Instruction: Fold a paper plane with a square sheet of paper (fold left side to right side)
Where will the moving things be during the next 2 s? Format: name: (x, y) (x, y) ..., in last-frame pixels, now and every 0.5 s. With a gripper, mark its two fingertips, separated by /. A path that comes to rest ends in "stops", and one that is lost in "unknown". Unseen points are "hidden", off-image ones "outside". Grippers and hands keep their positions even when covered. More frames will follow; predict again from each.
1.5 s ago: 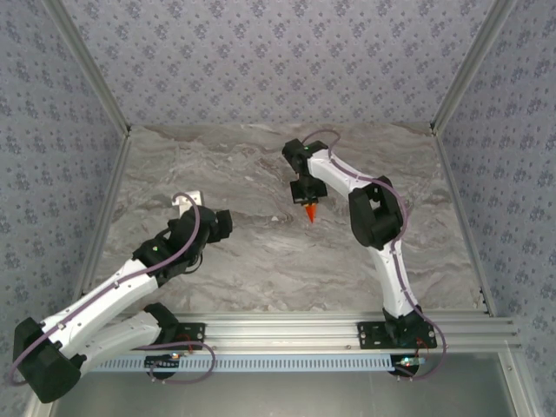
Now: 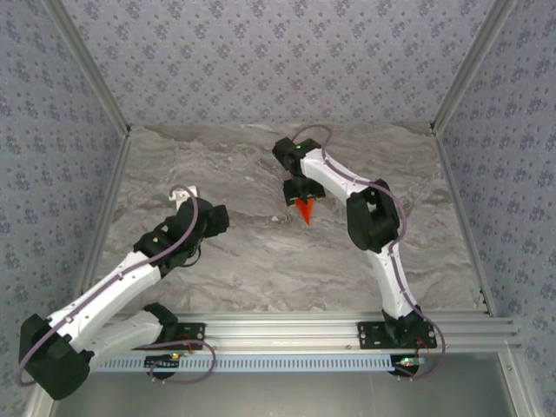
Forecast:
robot's left gripper: (186, 218)/(218, 210) (172, 213)/(201, 200) (151, 219)/(183, 207) (147, 221)/(179, 213) (149, 222)/(180, 217)
robot's right gripper: (295, 203)/(315, 198) (305, 188)/(337, 181) (367, 201)/(402, 204) (376, 221)/(407, 226) (363, 200)/(392, 200)

